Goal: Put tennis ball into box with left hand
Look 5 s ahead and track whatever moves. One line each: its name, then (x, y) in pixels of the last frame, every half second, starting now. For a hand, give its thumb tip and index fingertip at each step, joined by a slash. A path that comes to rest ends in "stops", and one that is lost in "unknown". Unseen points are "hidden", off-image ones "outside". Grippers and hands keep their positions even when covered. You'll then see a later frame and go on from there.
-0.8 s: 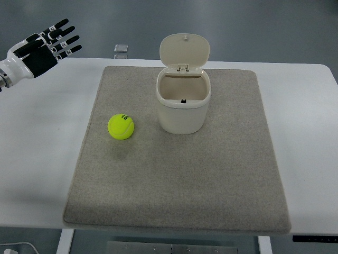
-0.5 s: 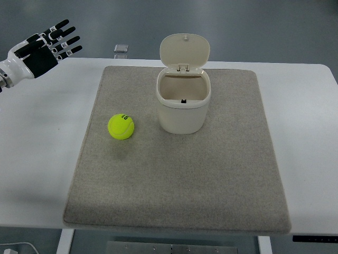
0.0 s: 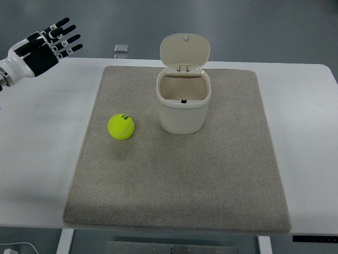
yellow tennis ball: (121, 126) (121, 126) (121, 126) (121, 126) (121, 126) (121, 126) (121, 126) (121, 128) (120, 130) (118, 122) (119, 97)
left robot hand: (62, 30)/(69, 19) (79, 56)/(84, 32) (94, 89)/(104, 54) (98, 116)/(119, 76) (95, 132)/(126, 96) (97, 139)/(132, 108) (104, 142)/(139, 116) (108, 141)/(138, 121) (109, 141)/(135, 125) (110, 134)/(134, 119) (111, 108)/(136, 93)

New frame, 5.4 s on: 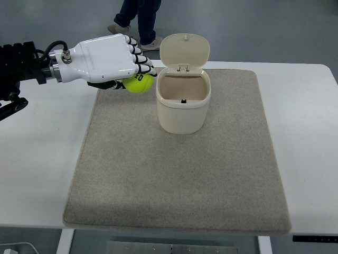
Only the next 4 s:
yellow tennis ball: (138, 78) (167, 79) (180, 83) (185, 89) (189, 94) (192, 98) stops
left robot hand: (128, 87)/(156, 75) (157, 87)/(185, 78) (170, 90)/(198, 81) (155, 94)/(187, 81) (133, 99)/(172, 81) (109, 117)/(144, 85) (98, 119)/(111, 73) (85, 88)/(85, 47) (70, 65)/(73, 40)

